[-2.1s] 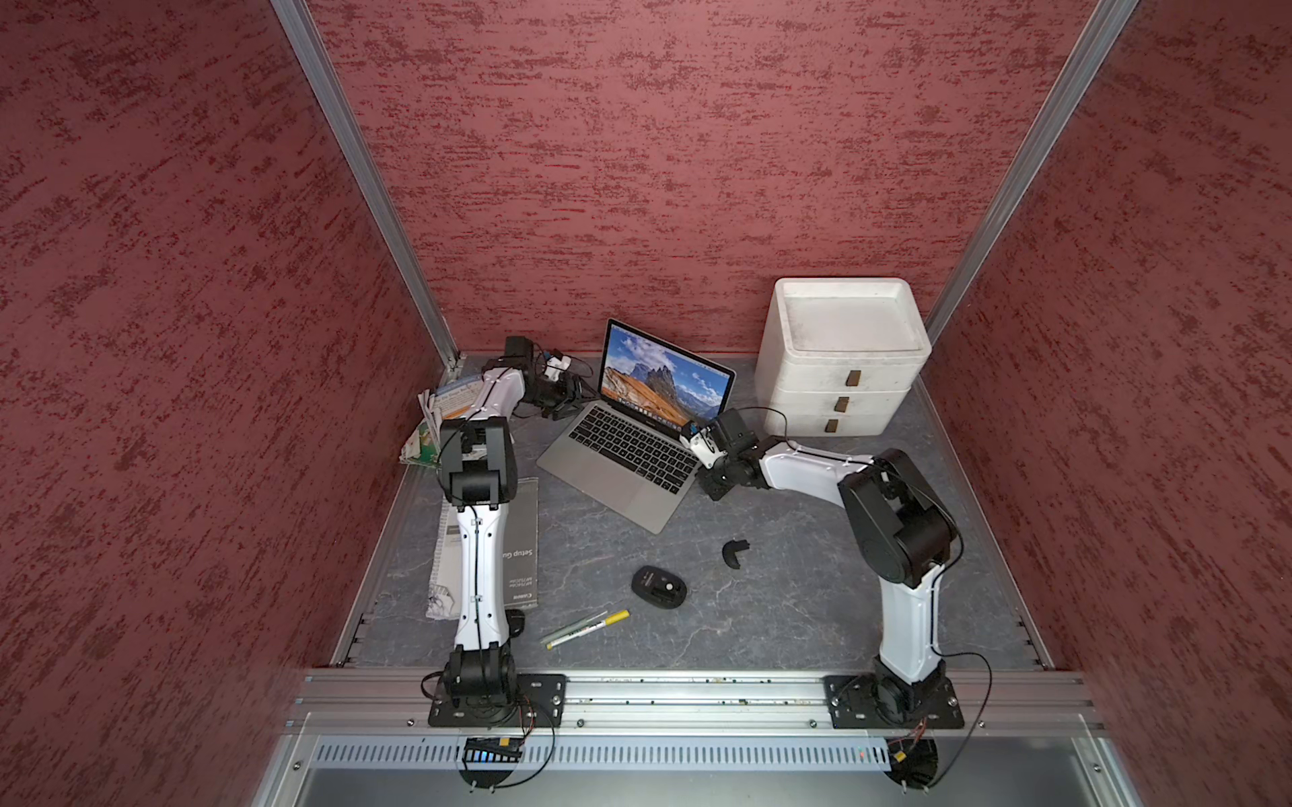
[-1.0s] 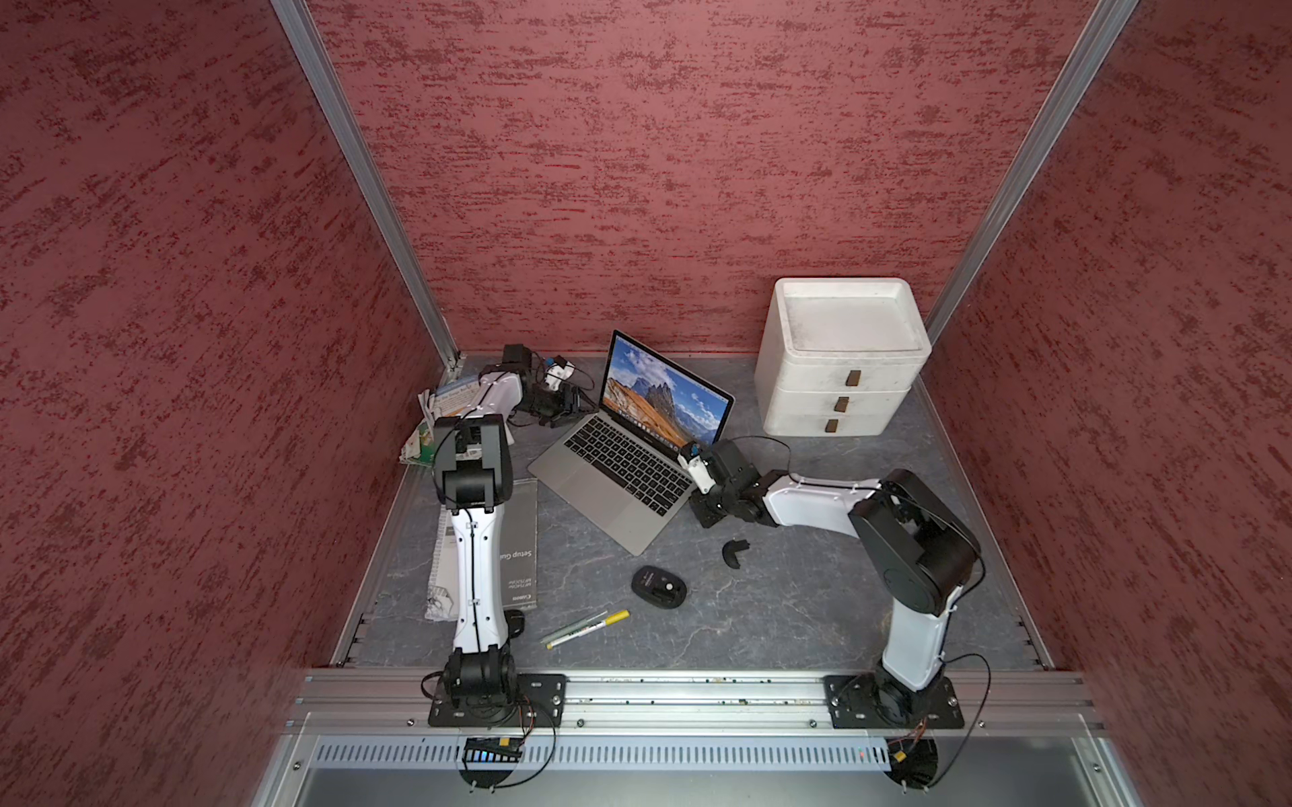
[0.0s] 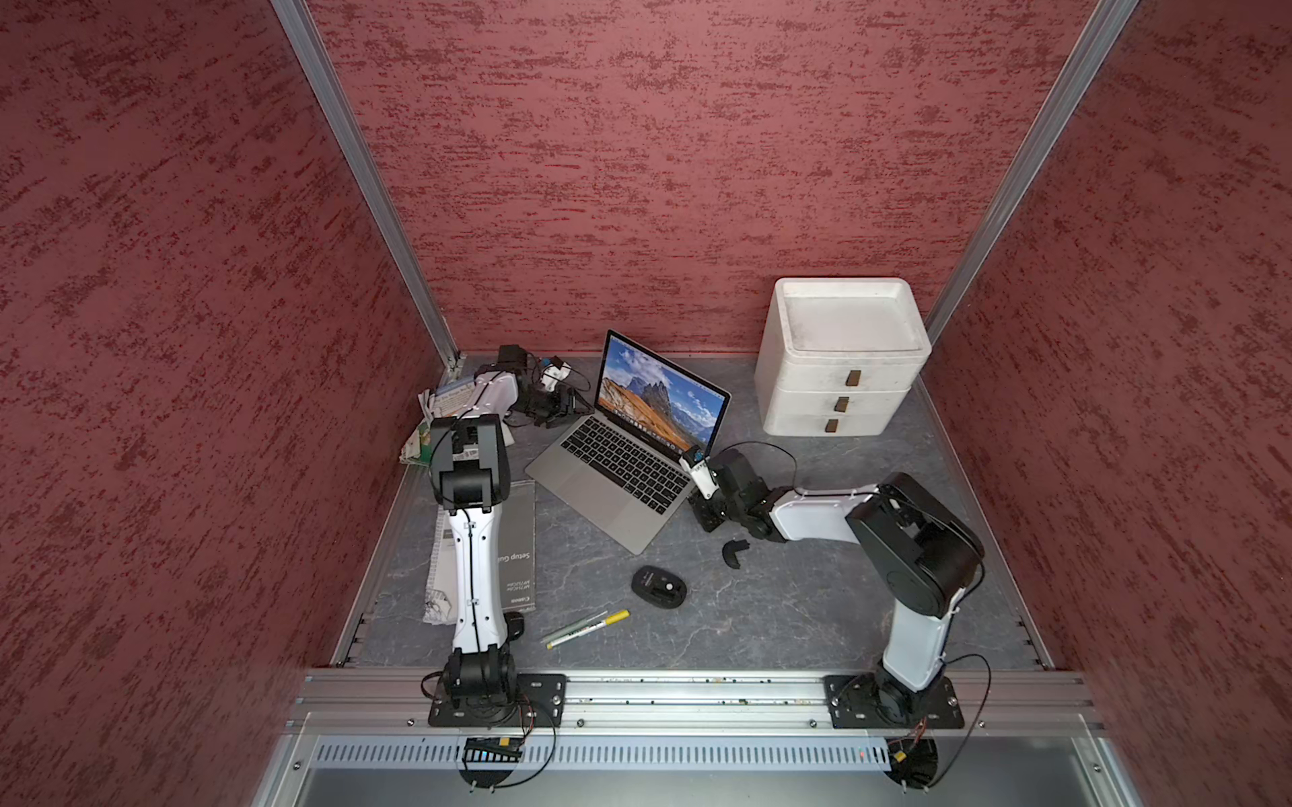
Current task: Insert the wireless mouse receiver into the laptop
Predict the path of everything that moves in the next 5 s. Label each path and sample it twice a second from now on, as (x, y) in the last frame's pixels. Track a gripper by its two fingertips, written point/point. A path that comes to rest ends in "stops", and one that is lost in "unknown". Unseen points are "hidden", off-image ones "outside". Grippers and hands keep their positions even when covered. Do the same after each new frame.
robot's left gripper: (580, 418)/(594, 411) (580, 418)/(593, 411) (579, 422)/(592, 413) (580, 423)/(592, 414) (581, 423)/(592, 417) (579, 423)/(592, 414) (579, 422)/(591, 411) (578, 422)/(591, 411) (575, 424)/(590, 413) (570, 406)/(595, 394) (602, 446)/(627, 434)
robot's right gripper: (692, 500)/(696, 497) (694, 499)/(698, 495) (699, 499)/(703, 496) (700, 499)/(704, 496) (698, 496)/(702, 493) (696, 497)/(713, 486) (711, 501)/(721, 497) (702, 493)/(704, 493) (702, 496)/(715, 493) (724, 527)/(746, 530) (721, 558)/(746, 558)

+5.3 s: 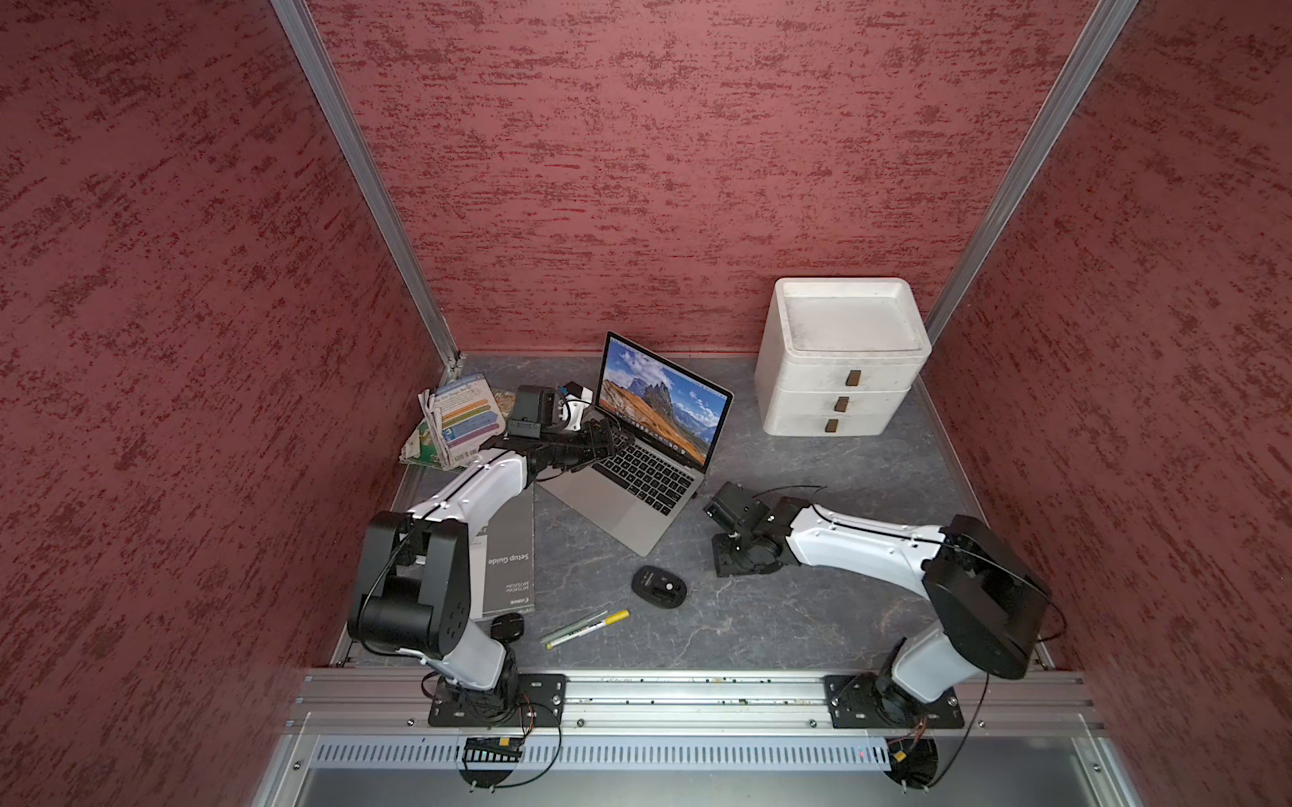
curved black mouse cover: hidden hidden (711, 553) (702, 557) (694, 571) (694, 577) (694, 577) (693, 575) (696, 560) (701, 536) (705, 552)
robot's left gripper: (607, 450)/(633, 439) (610, 456)/(637, 445) (657, 494)/(681, 487) (677, 516)/(698, 510) (674, 539)/(689, 535) (678, 542)/(691, 537) (678, 564)/(692, 559) (682, 570)/(690, 566) (683, 564)/(691, 560) (683, 502)/(694, 508) (703, 522)/(706, 527)
robot's right gripper: (717, 563)/(742, 561) (717, 559)/(729, 557) (708, 559)/(713, 556) (701, 567)/(706, 564) (698, 579)/(702, 576) (702, 566)/(707, 562) (698, 579)/(706, 579) (691, 572)/(696, 573) (696, 564)/(696, 564) (701, 537)/(701, 537) (710, 559)/(710, 559)

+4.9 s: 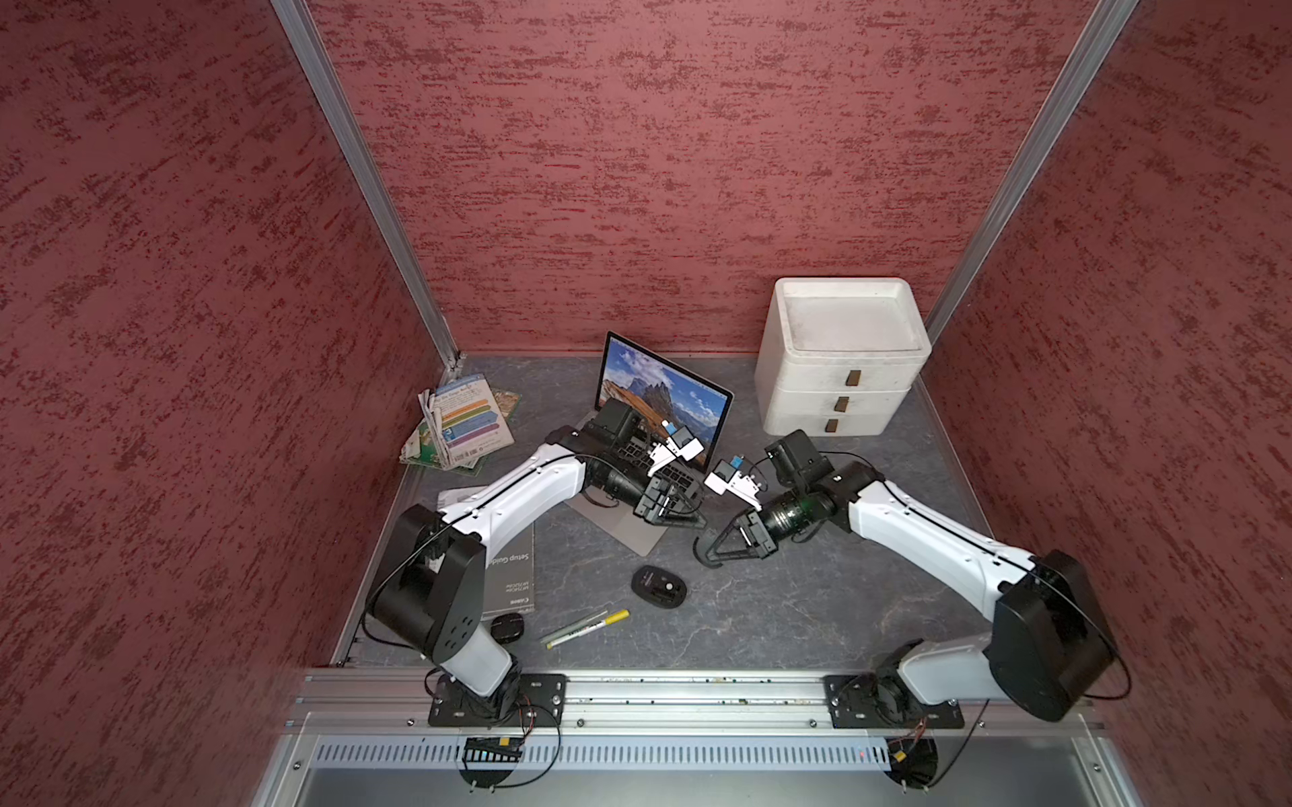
curved black mouse cover: (705, 551) (705, 557) (702, 522) (704, 487) (717, 461) (719, 475) (720, 488) (702, 536) (685, 573) stops
robot's left gripper: (700, 519)/(704, 524) (712, 536)/(713, 538) (713, 540)/(713, 540) (690, 465)/(690, 465) (698, 445)/(698, 445) (700, 443)/(700, 443) (671, 483)/(672, 460) (624, 568)/(647, 546) (625, 593)/(646, 574) stops
robot's right gripper: (709, 556)/(709, 556) (710, 562)/(710, 562) (711, 561)/(715, 555) (728, 499)/(743, 501) (726, 460)/(729, 466) (725, 452)/(725, 452) (730, 471)/(730, 471) (693, 563)/(694, 564) (676, 572)/(677, 572) (672, 575)/(672, 576) (670, 581)/(671, 582)

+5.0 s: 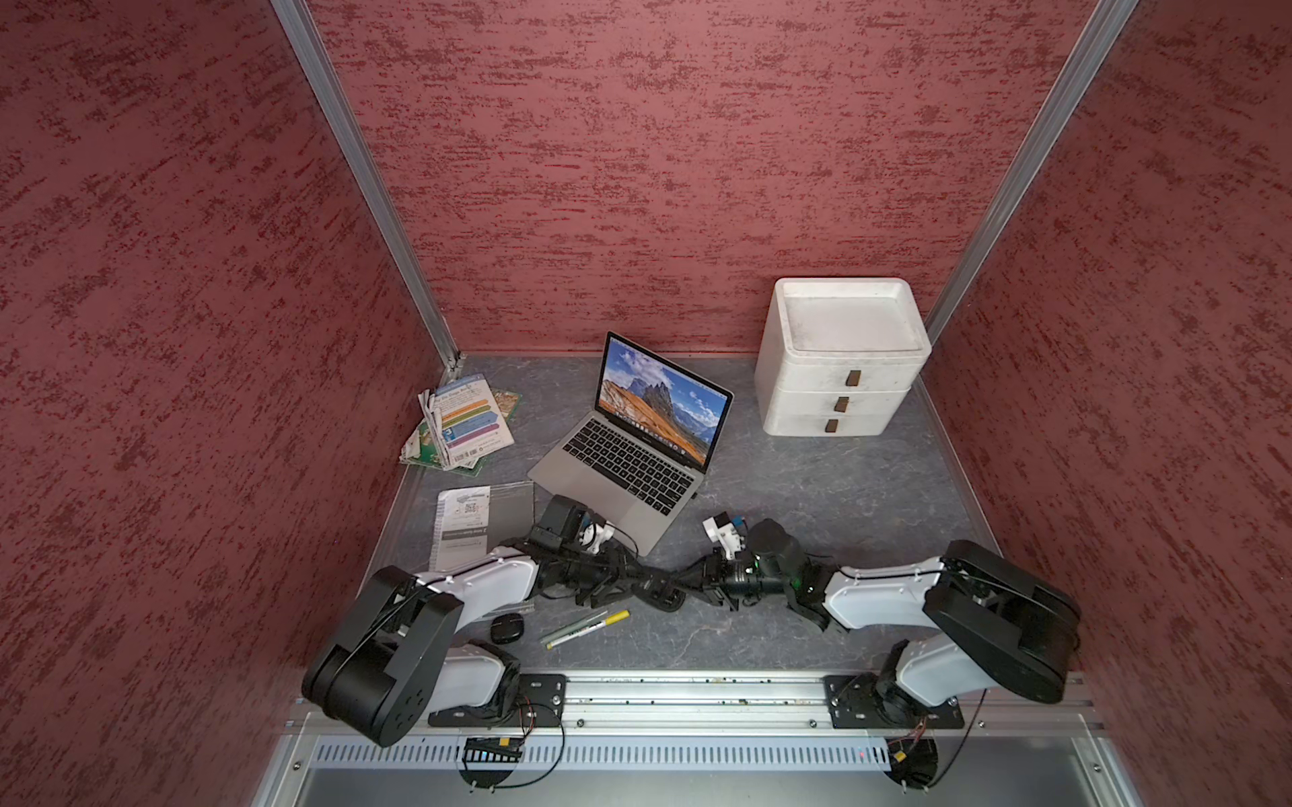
robot's right gripper: (670, 581)/(671, 582) (672, 584)/(675, 588) (675, 587)/(681, 593) (678, 592)/(685, 598) (678, 594)/(685, 601) (679, 598)/(687, 605) (678, 597)/(685, 603) (680, 599)/(689, 608) (689, 608)/(699, 611) (699, 628)/(701, 627) (689, 620)/(691, 620)

